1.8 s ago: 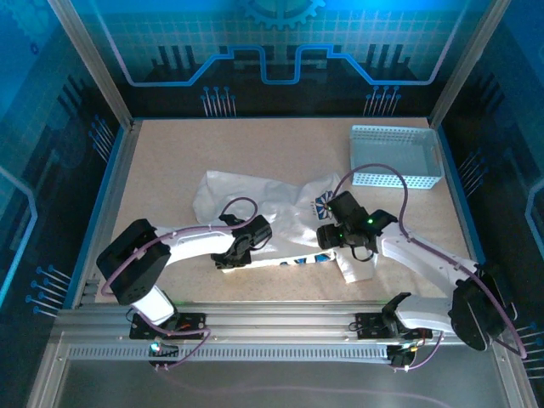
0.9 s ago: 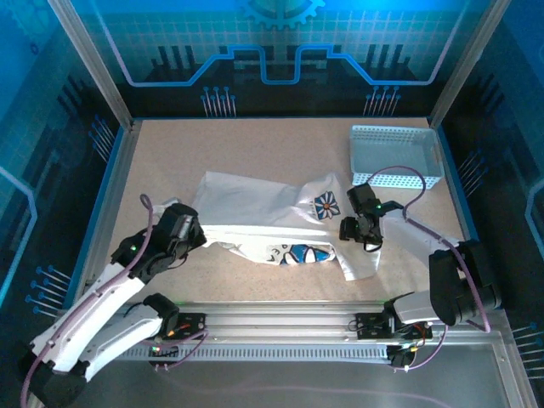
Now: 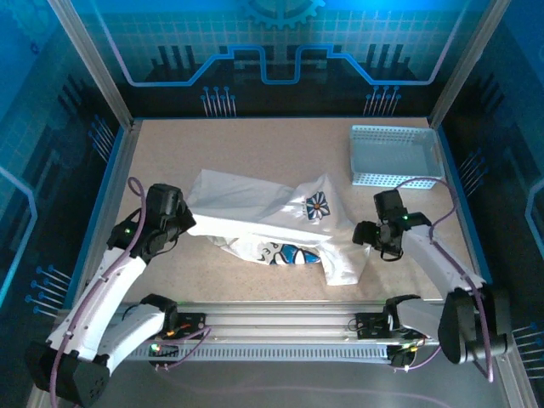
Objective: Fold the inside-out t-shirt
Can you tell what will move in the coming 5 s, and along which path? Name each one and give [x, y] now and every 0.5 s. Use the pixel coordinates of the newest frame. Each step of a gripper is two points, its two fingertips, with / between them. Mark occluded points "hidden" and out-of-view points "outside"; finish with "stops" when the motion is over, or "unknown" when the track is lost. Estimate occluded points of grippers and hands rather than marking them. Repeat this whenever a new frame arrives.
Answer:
white t-shirt with daisy print: [278, 223] [259, 224] [254, 224] [254, 222] [258, 209] [267, 190] [275, 171] [284, 150] [290, 183] [286, 205] [281, 221]
robot's left gripper: [183, 216]/[184, 216] [157, 220]/[157, 219] [154, 221]/[155, 220] [157, 218]/[157, 217] [149, 171]/[150, 171] [125, 51]/[125, 50] [165, 108]/[166, 107] [145, 91]/[145, 90] [122, 101]/[122, 101] [169, 138]/[169, 137] [185, 162]/[187, 159]
robot's right gripper: [360, 238]/[383, 246] [339, 247]/[360, 252] [333, 272]/[349, 273] [333, 267]/[334, 267] [346, 197]/[347, 197] [387, 72]/[388, 72] [379, 98]/[379, 98] [416, 92]/[417, 92] [488, 103]/[489, 103] [375, 93]/[376, 93] [334, 121]/[337, 121]

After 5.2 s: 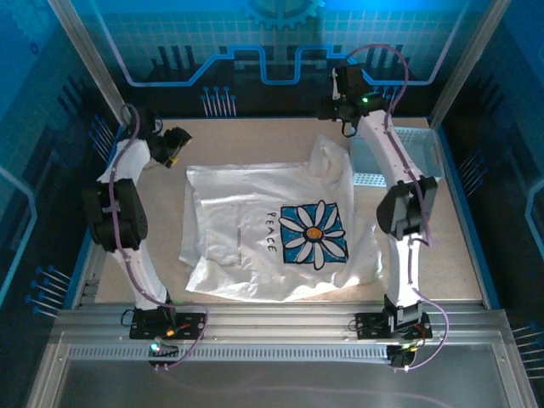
white t-shirt with daisy print: [279, 227] [279, 227] [279, 227] [279, 227] [279, 227] [279, 225] [278, 217] [276, 204] [283, 209] stops
robot's left gripper: [177, 156]/[188, 142] [175, 175]/[192, 161] [178, 187]/[201, 171] [178, 213]/[201, 197] [188, 255]/[212, 241] [198, 251]/[203, 249] [189, 224]/[189, 224] [179, 179]/[180, 179] [171, 202]/[193, 186] [183, 248]/[199, 234] [190, 238]/[199, 230]
robot's right gripper: [323, 109]/[340, 109] [349, 95]/[371, 95] [391, 92]/[426, 89] [380, 159]/[418, 156] [369, 221]/[396, 230] [363, 239]/[374, 245] [372, 215]/[372, 215] [374, 172]/[375, 172] [352, 167]/[375, 171] [355, 221]/[376, 226] [352, 220]/[372, 226]

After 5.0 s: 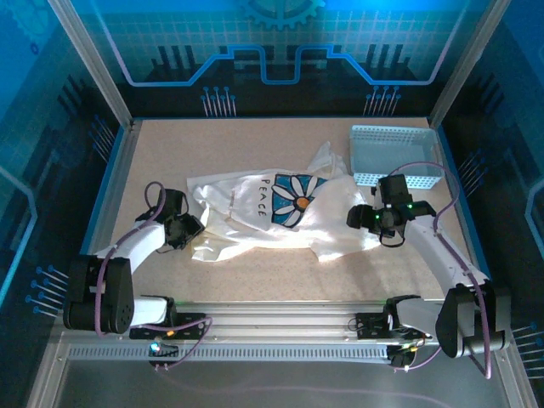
white t-shirt with daisy print: [283, 209] [283, 209] [283, 209] [283, 209] [280, 208] [272, 207] [270, 207] [261, 197] stops
robot's left gripper: [190, 238]/[199, 230] [195, 234]/[198, 232] [197, 235]/[198, 235] [196, 233]/[196, 232] [180, 220]/[180, 220] [169, 214]/[169, 214] [168, 211]/[169, 211] [152, 198]/[153, 197] [161, 201]/[162, 200] [159, 197]/[160, 196] [160, 196]/[160, 196]
robot's right gripper: [352, 220]/[372, 226] [353, 222]/[373, 228] [360, 226]/[380, 235] [361, 232]/[379, 240] [354, 232]/[357, 233] [359, 227]/[375, 234] [350, 239]/[352, 240] [353, 203]/[353, 203] [318, 175]/[330, 177] [325, 146]/[340, 148] [328, 217]/[344, 214]

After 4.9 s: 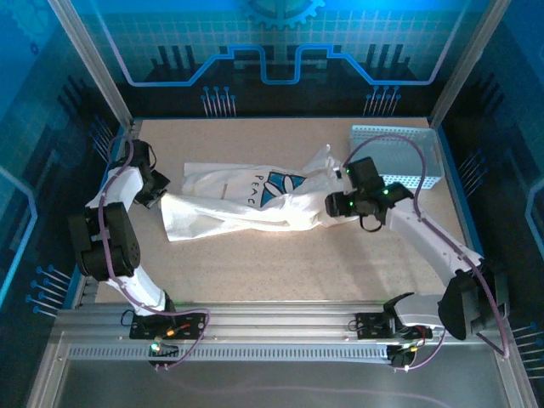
robot's right gripper: [331, 205]/[347, 203] [315, 216]/[329, 212] [292, 169]/[304, 166] [323, 155]/[338, 154] [330, 176]/[342, 174] [323, 175]/[333, 172] [315, 170]/[323, 166] [314, 172]/[318, 170] [327, 162]/[327, 162] [341, 182]/[342, 182] [347, 231]/[349, 232]

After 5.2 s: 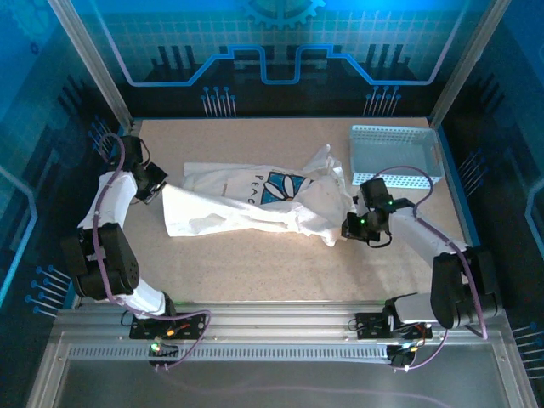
white t-shirt with daisy print: [259, 198] [259, 198] [258, 198] [258, 197] [258, 198] [258, 198] [261, 192] [270, 177] [272, 182] [265, 181] [260, 106]
robot's left gripper: [160, 187]/[161, 187] [160, 187]/[161, 187] [160, 187]/[161, 187] [160, 187]/[161, 187] [160, 187]/[161, 187] [160, 187]/[161, 187] [160, 186]/[160, 186] [132, 147]/[133, 146] [95, 121]/[95, 120] [134, 97]/[135, 97] [99, 37]/[99, 37]
robot's right gripper: [344, 233]/[349, 235] [342, 238]/[352, 240] [338, 235]/[348, 236] [335, 227]/[344, 226] [330, 232]/[345, 233] [331, 230]/[339, 230] [342, 218]/[343, 218] [396, 152]/[397, 152] [451, 111]/[451, 111] [371, 61]/[372, 61] [397, 28]/[398, 28]

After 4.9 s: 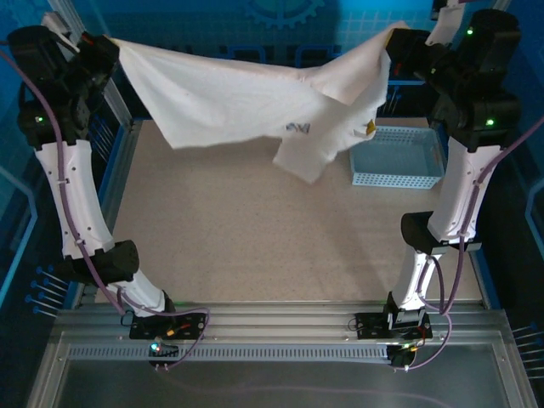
white t-shirt with daisy print: [261, 101] [258, 124] [265, 177] [271, 206] [271, 211] [268, 203] [267, 199] stops
robot's left gripper: [111, 44]/[111, 44] [128, 101]/[128, 101] [151, 172]/[151, 172] [164, 248]/[164, 248] [166, 252]/[166, 252] [161, 230]/[161, 230] [158, 221]/[166, 210] [173, 225]/[191, 207] [190, 255]/[208, 239] [182, 253]/[190, 243] [175, 246]/[175, 244]
robot's right gripper: [389, 34]/[390, 35] [361, 74]/[362, 74] [353, 157]/[354, 157] [378, 237]/[379, 237] [364, 227]/[365, 227] [338, 183]/[338, 183] [320, 165]/[334, 164] [335, 201]/[356, 200] [337, 222]/[356, 225] [348, 220]/[352, 222] [366, 208]/[366, 208]

